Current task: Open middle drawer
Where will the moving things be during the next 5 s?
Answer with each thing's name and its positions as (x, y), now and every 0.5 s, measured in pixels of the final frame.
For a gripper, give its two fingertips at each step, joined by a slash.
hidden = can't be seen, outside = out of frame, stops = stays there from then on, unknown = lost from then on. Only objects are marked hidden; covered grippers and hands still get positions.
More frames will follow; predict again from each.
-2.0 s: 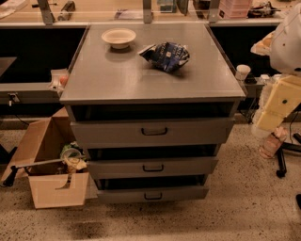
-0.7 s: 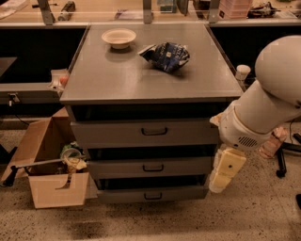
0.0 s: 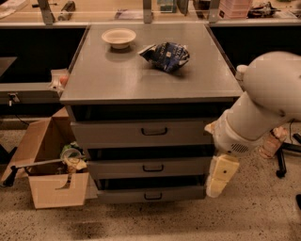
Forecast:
robot gripper: (205, 128)/(212, 195) (193, 151)/(202, 211) (184, 171)/(194, 223) (181, 173)/(190, 221) (182, 166)/(191, 212) (182, 156)/(192, 200) (180, 151)/(190, 191) (178, 155)/(185, 186) (178, 156)/(180, 176) (178, 158)/(180, 173) (178, 162)/(181, 176)

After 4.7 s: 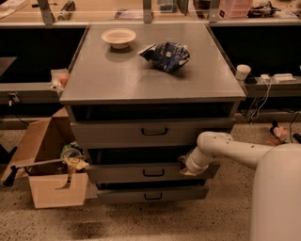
gray drawer with black handle: (153, 166) (153, 168) (153, 169) (153, 169) (153, 169) (153, 169) (153, 170) (153, 171) (154, 174) stops
robot gripper: (178, 159)/(180, 172) (179, 164)/(181, 177) (178, 165)/(181, 179) (178, 166)/(181, 181) (178, 168)/(181, 186) (177, 158)/(188, 198) (176, 162)/(187, 202) (176, 170)/(185, 203) (178, 178)/(181, 194) (178, 181)/(181, 196) (178, 182)/(181, 196)

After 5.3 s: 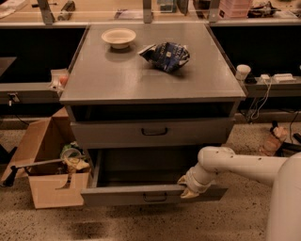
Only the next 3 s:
gray drawer with black handle: (154, 176) (154, 176) (154, 177) (154, 177) (154, 178) (155, 183) (155, 185)
robot gripper: (177, 183)/(181, 197) (177, 180)/(184, 202) (176, 173)/(191, 217) (178, 178)/(192, 219) (179, 183)/(190, 220) (182, 194)/(189, 220) (183, 199)/(195, 228)

